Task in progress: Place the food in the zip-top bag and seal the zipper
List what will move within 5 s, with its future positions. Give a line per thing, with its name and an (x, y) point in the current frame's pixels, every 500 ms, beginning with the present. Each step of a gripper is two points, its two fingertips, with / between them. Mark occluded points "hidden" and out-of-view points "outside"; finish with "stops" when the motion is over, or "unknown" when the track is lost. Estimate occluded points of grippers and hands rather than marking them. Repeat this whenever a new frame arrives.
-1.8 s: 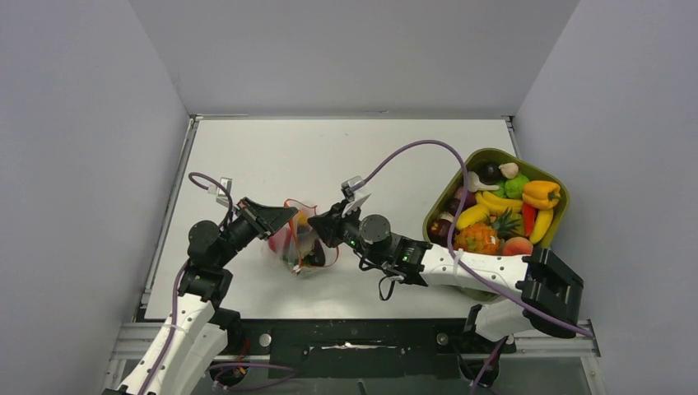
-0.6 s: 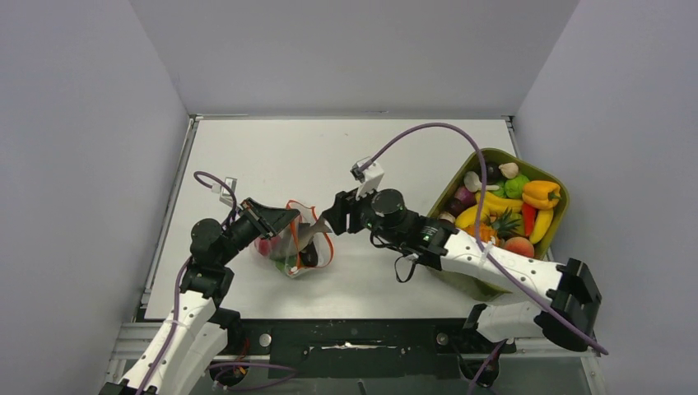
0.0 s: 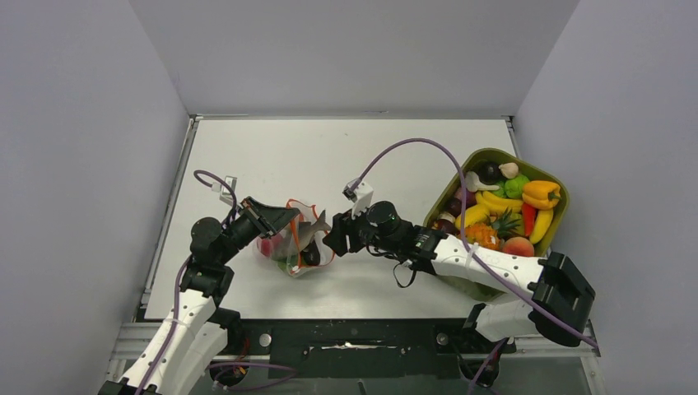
clear zip-top bag with red zipper: (296, 239) (300, 235) (310, 223) (307, 227) (308, 231) (304, 237) (304, 238) (304, 240) (306, 244) stops
grey toy fish: (302, 237) (304, 230) (304, 221) (302, 226) (304, 227) (302, 230) (302, 233) (302, 235) (304, 239) stops
dark purple eggplant: (311, 253) (315, 246) (321, 223) (316, 230) (320, 236) (317, 245) (316, 247) (316, 249) (319, 252) stops
red round fruit: (267, 247) (277, 246) (296, 247) (293, 252) (292, 254) (280, 256) (278, 256) (278, 258) (281, 261) stops
green leafy vegetable: (290, 263) (299, 259) (319, 241) (315, 251) (315, 256) (305, 264) (303, 265) (303, 266) (305, 270) stops
right gripper: (327, 226)/(324, 241) (328, 222)/(329, 227) (325, 198)/(327, 202) (315, 206)/(318, 210) (318, 207)/(323, 215) (321, 209)/(332, 225) (377, 190)/(388, 203) (434, 169)/(452, 178) (473, 158)/(514, 162) (491, 162)/(527, 166) (495, 168)/(524, 171)

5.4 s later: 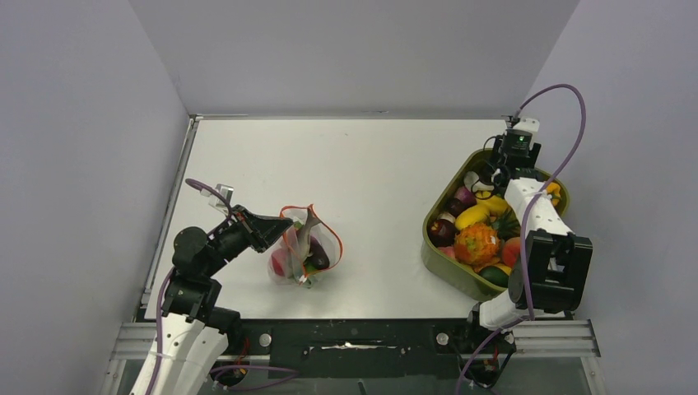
beige garlic bulb: hidden hidden hidden hidden (387, 188) (344, 217) hidden hidden (316, 256) stops
left gripper: (292, 219)/(291, 224) (294, 219)/(292, 223) (294, 216)/(293, 220) (295, 211)/(294, 216) (297, 206)/(296, 210) (298, 204)/(297, 209) (299, 206)/(298, 210) (298, 210)/(297, 214) stops
right gripper: (497, 169)/(520, 172) (494, 170)/(510, 173) (463, 168)/(477, 173) (429, 172)/(433, 181) (389, 184)/(380, 197) (343, 215)/(335, 230) (324, 233)/(320, 247) (349, 212)/(348, 227) (375, 191)/(376, 207) (427, 180)/(436, 191) (463, 175)/(484, 180)

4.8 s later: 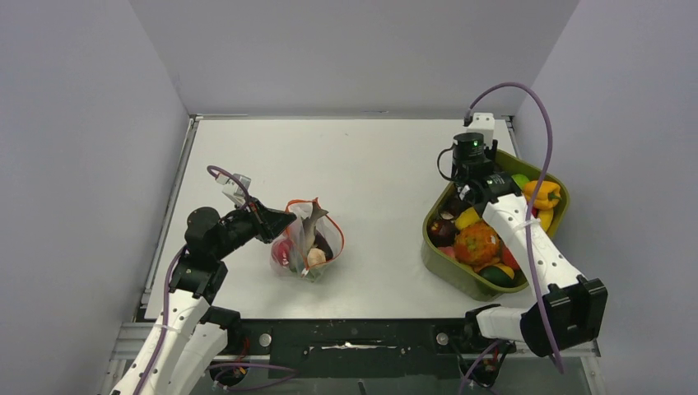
white oyster mushroom: hidden (478, 182) hidden hidden hidden hidden hidden hidden (396, 168) (344, 224) (321, 251)
right gripper: (457, 175)/(480, 179) (473, 177)/(493, 181) (469, 182)/(487, 185) (468, 184)/(483, 189) (473, 185)/(482, 189) (474, 186)/(481, 190) (471, 185)/(477, 188) (456, 181)/(462, 185) (402, 172)/(400, 176) (352, 222)/(350, 227) (329, 247)/(329, 253)

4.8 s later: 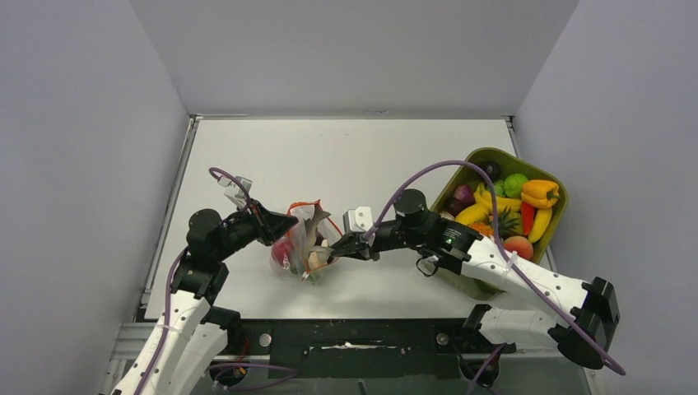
clear zip-top bag with red zipper: (306, 241) (306, 241) (306, 241) (306, 241) (307, 239) (310, 231) (320, 230) (329, 228) (336, 223) (340, 221) (342, 220)
grey toy fish: (309, 235) (309, 235) (309, 235) (309, 235) (308, 234) (305, 230) (315, 227) (325, 224) (332, 219) (335, 217) (338, 215)
beige garlic bulb: (316, 261) (316, 261) (316, 262) (315, 263) (315, 262) (315, 257) (325, 253) (334, 249) (341, 244) (345, 241) (346, 238)
white oyster mushroom: (322, 253) (321, 248) (320, 249) (320, 250) (318, 248) (313, 238) (324, 234) (334, 229) (341, 224) (345, 221) (347, 219)
dark purple eggplant: (324, 249) (324, 250) (324, 250) (324, 251) (323, 249) (322, 238) (332, 236) (342, 235) (348, 229) (351, 226) (354, 224)
red round fruit: (282, 252) (282, 252) (282, 252) (282, 252) (284, 252) (290, 253) (298, 251) (305, 250) (313, 240) (316, 236) (317, 235)
green leafy vegetable: (310, 270) (310, 270) (310, 270) (310, 270) (310, 269) (314, 265) (322, 262) (330, 260) (338, 256) (343, 254) (345, 251)
left gripper: (299, 218)/(298, 223) (299, 218)/(298, 223) (299, 218)/(298, 223) (299, 218)/(298, 223) (300, 218)/(299, 222) (305, 216)/(304, 220) (313, 214)/(317, 223) (321, 212)/(330, 227) (330, 237)/(338, 255) (336, 256)/(345, 274) (332, 256)/(343, 271)
right gripper: (330, 248)/(330, 254) (326, 244)/(327, 251) (326, 235)/(327, 243) (327, 227)/(327, 235) (332, 220)/(333, 226) (332, 209)/(333, 214) (344, 208)/(345, 213) (357, 207)/(358, 212) (360, 203)/(361, 208) (364, 201)/(365, 205) (368, 201)/(369, 205)

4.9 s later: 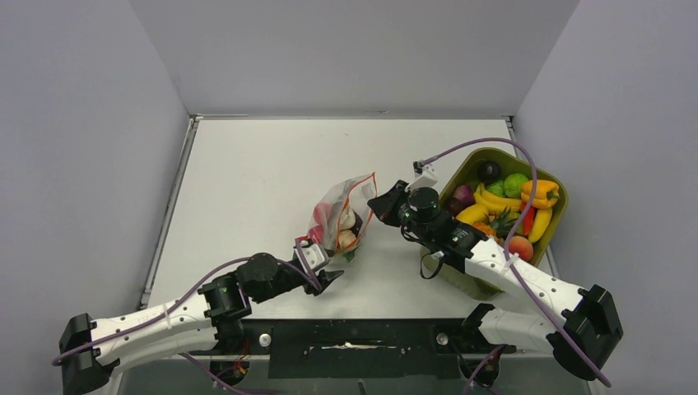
left gripper: (333, 258)/(344, 272) (329, 251)/(338, 268) (334, 260)/(338, 266) stops
right gripper: (368, 201)/(369, 205) (368, 201)/(369, 205) (368, 201)/(369, 205) (369, 204)/(373, 213) (370, 211)/(373, 229) (358, 229)/(358, 246) (338, 250)/(344, 263) (330, 254)/(336, 265) (330, 255)/(335, 261) (332, 251)/(335, 256) (333, 246)/(335, 251)

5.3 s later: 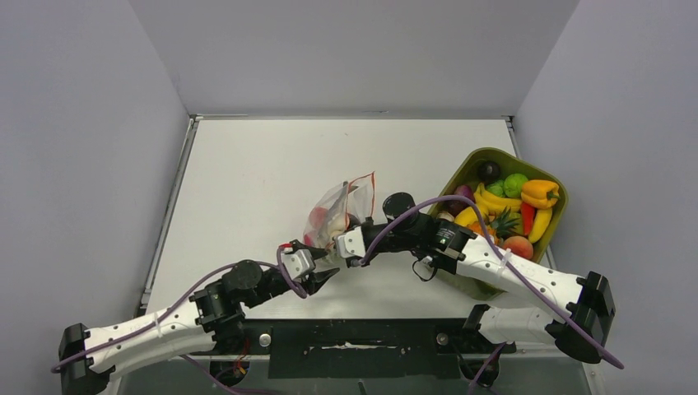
clear zip-top bag with red zipper: (339, 219) (338, 220) (339, 220) (338, 223) (334, 233) (333, 243) (333, 251) (336, 252) (336, 254) (333, 248) (329, 230)
grey toy fish: (337, 212) (337, 213) (338, 213) (339, 217) (337, 225) (335, 236) hidden hidden hidden hidden hidden
beige garlic bulb: (338, 237) (337, 238) (337, 238) (334, 240) (328, 245) (321, 247) (322, 248) (325, 251) (324, 254) (321, 248) (320, 225)
white oyster mushroom: (342, 223) (341, 224) (342, 224) (341, 228) (338, 234) (334, 238) hidden hidden hidden hidden hidden
dark purple eggplant: (350, 227) (349, 228) (350, 228) (348, 233) (343, 243) (341, 253) (343, 259) (346, 260) (348, 264) (347, 256) (347, 236)
red round fruit: (313, 238) (312, 238) (312, 238) (308, 238) (301, 239) hidden hidden hidden hidden hidden (323, 265)
green leafy vegetable: (332, 254) (330, 254) (332, 253) (329, 253) (325, 256) (318, 260) (317, 265) (320, 268) (323, 272) (326, 266) (328, 247)
left gripper: (328, 251)/(339, 268) (318, 240)/(332, 260) (329, 244)/(337, 256) (327, 247)/(329, 251) (315, 247)/(316, 250) (303, 242)/(304, 245) (296, 238)/(297, 243) (293, 238)/(296, 243) (284, 229)/(296, 241) (273, 222)/(299, 244) (272, 222)/(298, 243)
right gripper: (334, 241)/(336, 245) (334, 243)/(336, 248) (334, 242)/(336, 247) (337, 242)/(339, 246) (348, 233)/(350, 238) (363, 225)/(365, 229) (382, 220)/(385, 224) (392, 219)/(393, 223) (390, 219)/(390, 225) (380, 207)/(379, 212) (376, 184)/(375, 189)

